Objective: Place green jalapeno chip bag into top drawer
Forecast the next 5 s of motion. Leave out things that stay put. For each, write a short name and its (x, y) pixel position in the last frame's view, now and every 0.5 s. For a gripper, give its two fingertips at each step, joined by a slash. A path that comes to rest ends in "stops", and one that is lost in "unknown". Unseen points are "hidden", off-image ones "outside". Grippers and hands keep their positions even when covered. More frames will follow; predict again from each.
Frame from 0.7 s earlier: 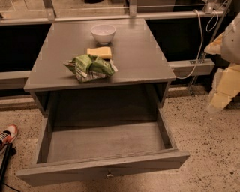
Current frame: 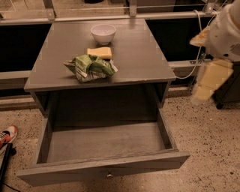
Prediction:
green jalapeno chip bag: (91, 68) (91, 68) (91, 68) (91, 68) (91, 68) (91, 69) (85, 68) (77, 67) (91, 90) (108, 116) (112, 121)
robot gripper with yellow fingers: (196, 102)/(190, 42) (173, 95)/(168, 36) (150, 88)/(146, 30) (118, 89)/(117, 36) (104, 90)/(104, 41) (101, 81)/(102, 52) (96, 74)/(98, 58) (91, 69)/(93, 60) (105, 88)/(107, 81) (122, 111)/(123, 105) (124, 119)/(124, 113)

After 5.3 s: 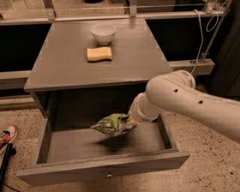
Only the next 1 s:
green jalapeno chip bag: (114, 125) (115, 126) (122, 139)
robot gripper with yellow fingers: (126, 123)/(126, 118) (125, 125)/(126, 111) (128, 139)/(130, 96)

